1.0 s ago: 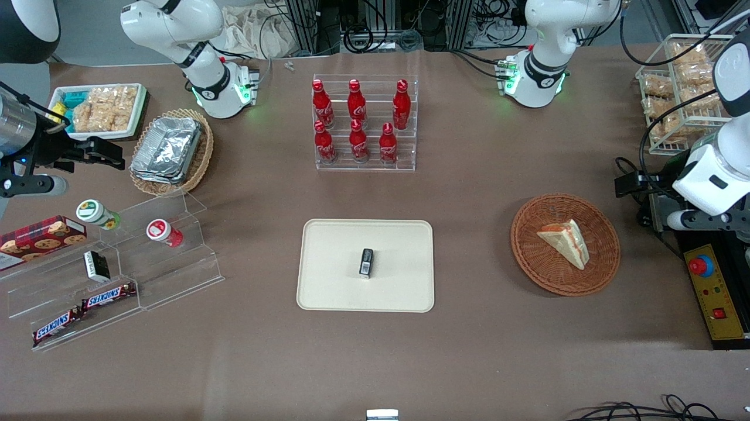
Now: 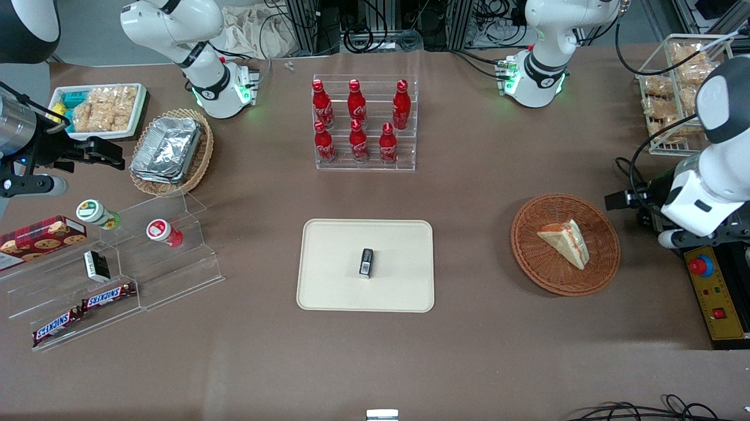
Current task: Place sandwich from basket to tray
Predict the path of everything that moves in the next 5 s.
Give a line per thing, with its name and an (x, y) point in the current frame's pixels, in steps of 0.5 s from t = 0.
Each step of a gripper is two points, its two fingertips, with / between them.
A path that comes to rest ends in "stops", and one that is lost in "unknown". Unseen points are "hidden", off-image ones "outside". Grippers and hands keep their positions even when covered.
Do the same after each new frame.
triangular wrapped sandwich: (567, 242) (567, 242) (567, 242) (567, 242) (567, 242) (568, 243) (574, 247) (595, 251) (568, 250) hidden hidden
gripper: (609, 213)/(651, 208) (584, 238)/(616, 224) (567, 246)/(592, 228) (560, 248)/(583, 229) (557, 248)/(579, 227) (557, 246)/(576, 229) (569, 248)/(576, 241) (595, 252)/(600, 247) (576, 247)/(582, 242) (488, 260)/(495, 258) (440, 255)/(446, 255)

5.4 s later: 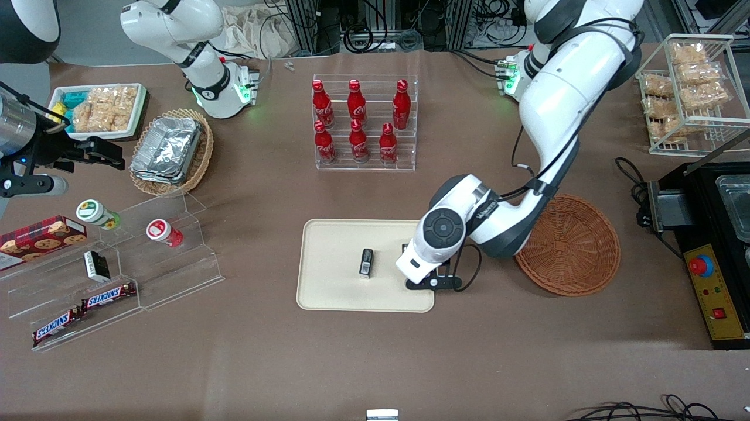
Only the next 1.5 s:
gripper: (423, 257)/(429, 257) (414, 267)/(420, 267) (405, 274)/(430, 272) (458, 279)/(495, 271)

